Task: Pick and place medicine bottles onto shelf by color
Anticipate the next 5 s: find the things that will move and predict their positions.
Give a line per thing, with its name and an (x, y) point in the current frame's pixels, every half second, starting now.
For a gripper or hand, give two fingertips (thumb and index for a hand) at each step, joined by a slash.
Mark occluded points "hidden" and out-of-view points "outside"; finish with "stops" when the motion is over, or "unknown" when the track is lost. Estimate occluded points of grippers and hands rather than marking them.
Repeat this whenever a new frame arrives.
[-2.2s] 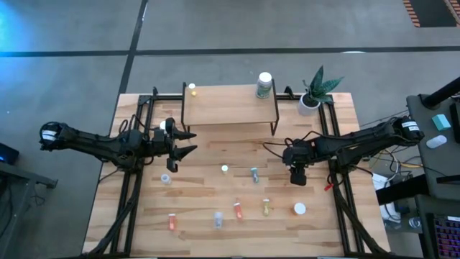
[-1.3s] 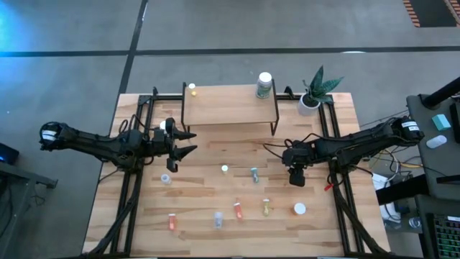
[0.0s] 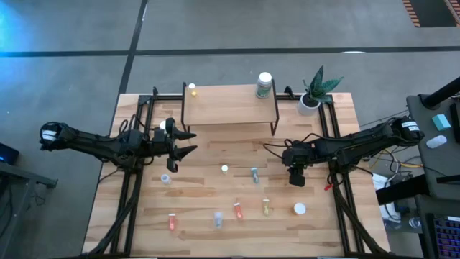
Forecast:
small orange bottle with white cap: hidden hidden (262, 158) (243, 137) (229, 114) (220, 101) (218, 96) (223, 95) (234, 88) hidden hidden
human hand: outside outside outside outside outside outside outside (264, 258)/(273, 254) (273, 256)/(282, 249) (272, 254)/(281, 246) (271, 253)/(280, 243)
robot's right gripper: (287, 170)/(287, 166) (279, 168)/(279, 163) (260, 159)/(260, 154) (241, 138)/(240, 133) (226, 116)/(225, 111) (217, 102)/(217, 97) (214, 101)/(214, 96) (221, 98)/(221, 94) (236, 88)/(237, 83) (243, 90)/(243, 86) (240, 92)/(240, 88)

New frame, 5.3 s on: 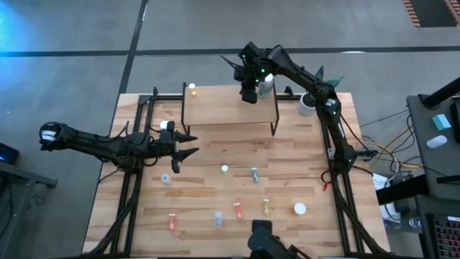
robot's left gripper: (197, 138)/(198, 147) (197, 138)/(198, 147) (197, 138)/(198, 147) (197, 138)/(198, 147) (197, 138)/(198, 147) (197, 139)/(198, 148) (201, 141)/(202, 150) (206, 145)/(208, 154) (221, 161)/(222, 169) (226, 163)/(227, 175) (225, 162)/(227, 175)
robot's right gripper: (240, 93)/(240, 89) (240, 94)/(240, 89) (238, 95)/(239, 87) (238, 91)/(240, 81) (240, 88)/(242, 77) (245, 118)/(244, 107) (256, 136)/(255, 123) (270, 139)/(269, 125) (268, 140)/(268, 126) stops

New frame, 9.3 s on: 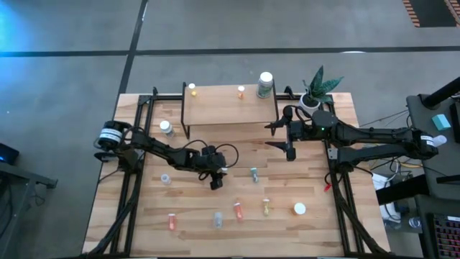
small yellow bottle with white cap: (225, 170) (224, 169) (223, 168) (219, 158) (205, 131) (197, 109) (195, 105) (194, 102) stops
robot's left gripper: (226, 166)/(228, 174) (227, 168)/(228, 172) (226, 166)/(227, 170) (222, 158)/(223, 162) (205, 125)/(207, 129) (196, 101)/(199, 104) (197, 99)/(201, 102) (194, 97)/(198, 100) (194, 98)/(197, 101) (193, 98)/(198, 103) (191, 96)/(196, 100)

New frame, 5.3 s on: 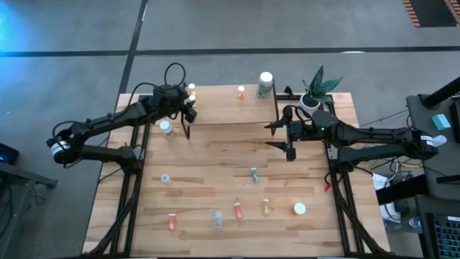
robot's left gripper: (189, 96)/(194, 101) (187, 98)/(192, 103) (179, 98)/(183, 103) (173, 106)/(178, 111) (171, 110)/(175, 114) (172, 111)/(177, 115) (172, 111)/(176, 116) (170, 111)/(175, 115) (165, 113)/(170, 117) stops

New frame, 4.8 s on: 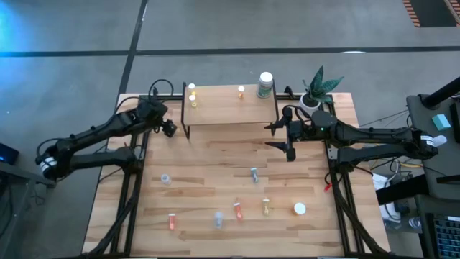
large white medicine bottle: (167, 129) (167, 129) (167, 129) (167, 132) (167, 135) (167, 140) (173, 145) (176, 152) (187, 155) (198, 159) (204, 156)
robot's left gripper: (162, 113)/(171, 120) (160, 119)/(169, 123) (160, 120)/(170, 124) (162, 123)/(170, 127) (164, 128)/(170, 131) (166, 133)/(172, 137) (172, 137)/(176, 142) (177, 144)/(181, 149) (187, 149)/(190, 155) (197, 151)/(199, 157) (205, 147)/(206, 155)

